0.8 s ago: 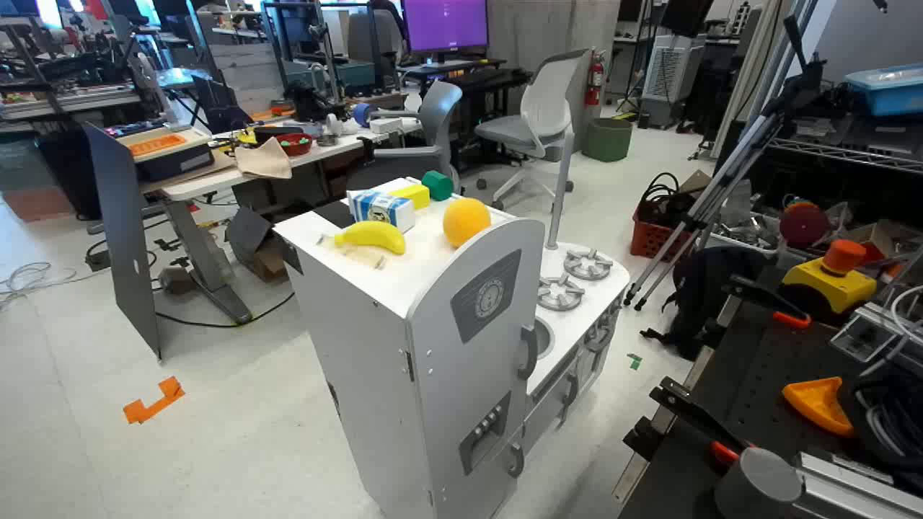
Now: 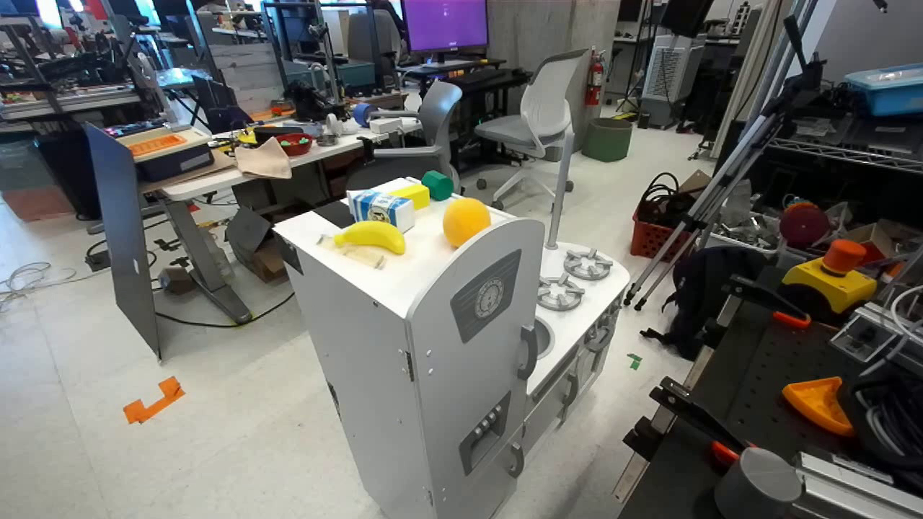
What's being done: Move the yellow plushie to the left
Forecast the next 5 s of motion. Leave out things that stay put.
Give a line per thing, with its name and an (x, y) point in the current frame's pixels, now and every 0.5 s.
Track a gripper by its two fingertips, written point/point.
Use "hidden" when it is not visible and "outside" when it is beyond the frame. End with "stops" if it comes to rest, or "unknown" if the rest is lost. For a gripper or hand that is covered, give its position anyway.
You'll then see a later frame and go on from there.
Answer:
round yellow-orange plushie: (466, 222) (466, 222) (466, 222) (466, 222) (466, 222) (466, 222) (465, 220) (455, 216) (431, 219) (416, 235) (416, 249)
gripper: (685, 34)/(677, 30) (615, 67)/(592, 69) (528, 128)/(488, 136) (493, 173)/(448, 185) (498, 197)/(452, 211) (496, 207)/(449, 221) (477, 214)/(453, 221) (464, 214)/(454, 216) (438, 215)/(427, 218) (424, 234)/(412, 237) (425, 249)/(413, 253)

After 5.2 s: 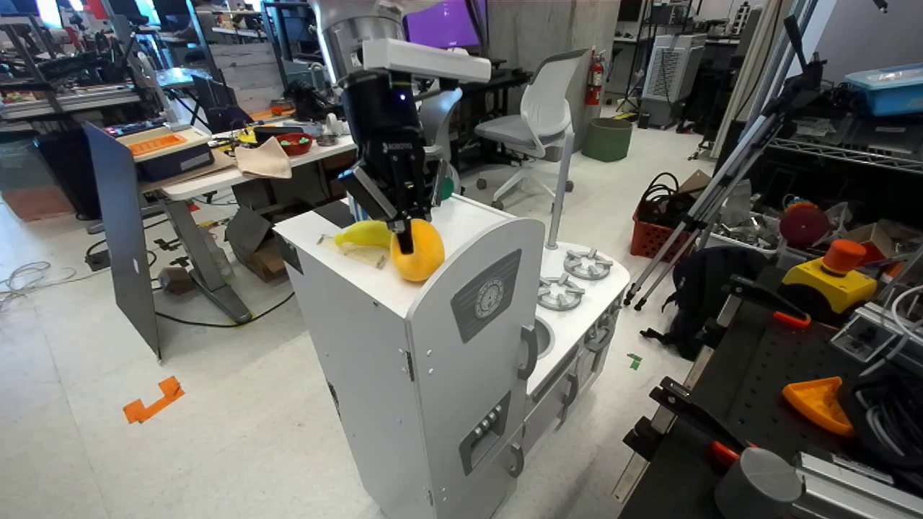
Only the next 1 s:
gripper: (426, 248)/(414, 252) (436, 231)/(394, 245) (429, 203)/(374, 220)

